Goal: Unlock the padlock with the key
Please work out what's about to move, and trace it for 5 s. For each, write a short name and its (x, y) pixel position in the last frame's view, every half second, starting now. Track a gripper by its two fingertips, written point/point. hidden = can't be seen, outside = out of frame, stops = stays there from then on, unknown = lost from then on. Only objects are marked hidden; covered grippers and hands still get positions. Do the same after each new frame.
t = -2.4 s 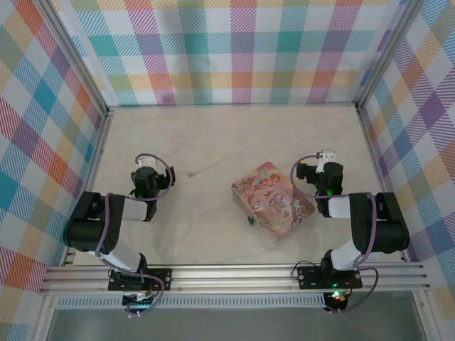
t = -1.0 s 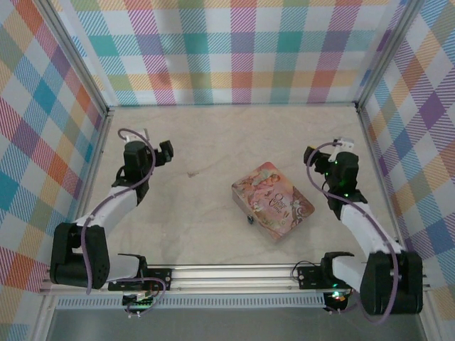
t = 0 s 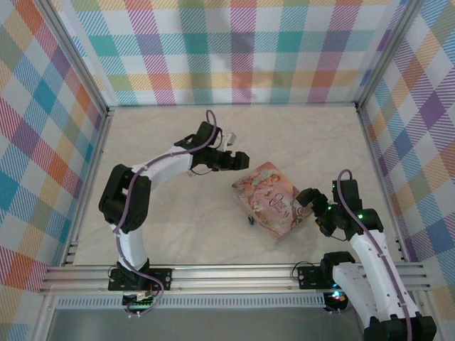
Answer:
pink illustrated tin box: (272, 201) (271, 200) (257, 192) (255, 181) (252, 171) (250, 169) stops
small blue padlock: (251, 220) (249, 217) (250, 217) (249, 207) (249, 197) stops
robot's left gripper: (232, 167)/(248, 166) (238, 182)/(253, 182) (224, 190)/(237, 189) (220, 185)/(234, 183) (218, 177)/(235, 175) (216, 174)/(235, 171) (206, 172)/(226, 168) (180, 176)/(198, 170) (180, 178)/(196, 171) (180, 179)/(192, 171) (181, 179)/(191, 171)
robot's right gripper: (299, 200)/(315, 220) (290, 200)/(303, 219) (282, 182)/(293, 194) (273, 162)/(285, 171) (270, 153)/(284, 163) (268, 150)/(282, 160) (267, 150)/(282, 160) (273, 151)/(289, 158) (251, 174)/(266, 174) (249, 182)/(265, 182) (250, 184)/(265, 184)

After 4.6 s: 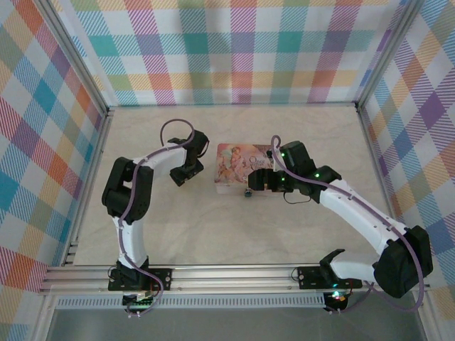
small silver key: hidden hidden hidden hidden hidden hidden (194, 180) (202, 161) (221, 140) (235, 137) (245, 142)
robot's left gripper: (180, 180)/(192, 171) (181, 179)/(190, 171) (183, 178)/(184, 178) (184, 177)/(185, 177) (183, 182)/(190, 177) (187, 183)/(191, 180) (189, 180)/(189, 180) (196, 160)/(196, 160) (220, 133)/(220, 133) (233, 134)/(233, 134) (245, 145)/(245, 145)
robot's right gripper: (249, 182)/(265, 182) (250, 184)/(266, 184) (251, 183)/(267, 183) (253, 185)/(269, 186) (253, 186)/(269, 186) (254, 186)/(271, 186) (256, 185)/(272, 186) (255, 183)/(271, 183) (253, 172)/(266, 173) (262, 153)/(270, 154) (262, 147)/(265, 147)

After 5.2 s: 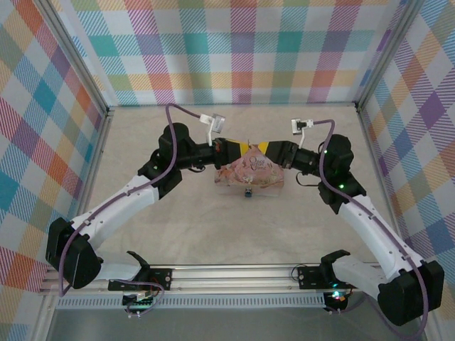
small silver key: (249, 143) (251, 142) (252, 143) (254, 150) (256, 153) (253, 158) (248, 165) (248, 165) (248, 164) (249, 159) (250, 153)
robot's left gripper: (248, 147)/(248, 147) (250, 146)/(250, 146) (251, 147)/(251, 147) (251, 145)/(252, 146) (237, 140)/(244, 142) (233, 149)/(241, 147) (243, 155)/(249, 154) (248, 158)/(250, 158) (248, 160)/(249, 160) (246, 157)/(246, 157) (240, 152)/(240, 152)
robot's right gripper: (259, 145)/(261, 145) (257, 142)/(258, 143) (255, 144)/(255, 144) (254, 144)/(254, 144) (258, 152)/(258, 152) (254, 159)/(254, 159) (250, 165)/(250, 165) (250, 165)/(250, 165) (250, 163)/(250, 163) (251, 157)/(257, 157) (260, 150)/(271, 154)

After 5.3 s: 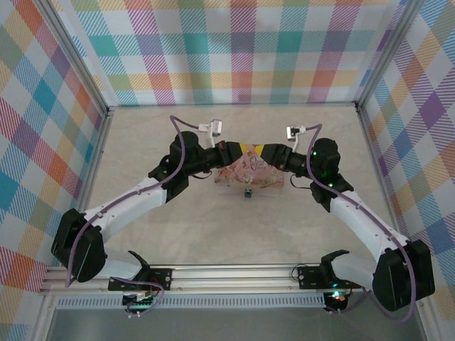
small silver key: (251, 150) (251, 150) (250, 150) (249, 151) (249, 152) (250, 155) (251, 158) (268, 158) (287, 159) hidden hidden
robot's left gripper: (246, 148)/(246, 148) (250, 147)/(250, 147) (249, 146)/(249, 146) (249, 147)/(249, 147) (248, 147)/(248, 147) (244, 148)/(249, 147) (239, 148)/(245, 146) (224, 163)/(237, 160) (208, 171)/(225, 167) (207, 169)/(223, 163) (211, 166)/(227, 160)
robot's right gripper: (256, 148)/(261, 151) (254, 147)/(255, 147) (252, 148)/(253, 149) (251, 151)/(252, 151) (252, 152)/(252, 152) (253, 153)/(253, 153) (255, 157)/(255, 157) (271, 160)/(272, 160) (293, 160)/(293, 161) (300, 167)/(300, 167) (292, 180)/(292, 181)

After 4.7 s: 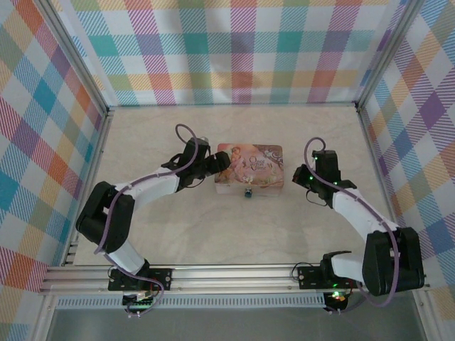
pink illustrated tin box: (250, 168) (248, 168) (247, 168) (245, 168) (244, 168) (244, 168) (244, 168) (244, 166) (244, 164) stops
small blue padlock: (248, 193) (247, 193) (245, 193) (242, 193) (239, 193) hidden hidden hidden (240, 189) (239, 188) (237, 186)
robot's left gripper: (209, 166)/(225, 160) (211, 164)/(227, 157) (204, 161)/(221, 153) (203, 174)/(223, 168) (220, 195)/(240, 200) (230, 197)/(250, 206) (238, 195)/(257, 207) (237, 192)/(256, 203) (239, 190)/(255, 200) (240, 187)/(253, 194) (235, 183)/(249, 188)
robot's right gripper: (297, 173)/(297, 174) (285, 181)/(285, 181) (280, 184)/(280, 184) (292, 161)/(292, 161) (277, 135)/(277, 136) (279, 138)/(279, 138) (280, 146)/(280, 146) (278, 143)/(278, 144) stops

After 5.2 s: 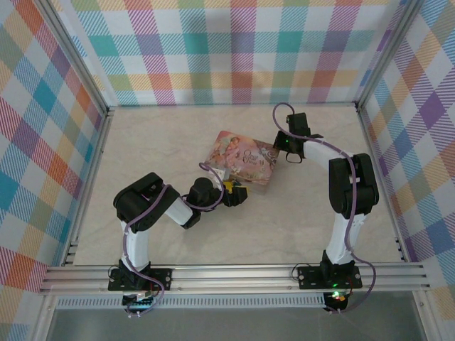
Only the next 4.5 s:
pink illustrated tin box: (242, 161) (245, 163) (247, 162) (246, 163) (244, 163) (242, 164) (239, 164) (237, 165) stops
robot's left gripper: (237, 184)/(249, 189) (242, 188)/(250, 192) (246, 187)/(254, 191) (245, 188)/(252, 191) (242, 188)/(246, 190) (238, 189)/(242, 190) (232, 191)/(237, 192) (229, 190)/(233, 190) stops
robot's right gripper: (279, 142)/(279, 142) (279, 143)/(279, 143) (280, 141)/(281, 141) (279, 142)/(279, 142) (277, 143)/(278, 143) (275, 144)/(275, 144) (271, 145)/(272, 145) (270, 146)/(270, 146) (269, 146)/(269, 147) (263, 144)/(264, 144)

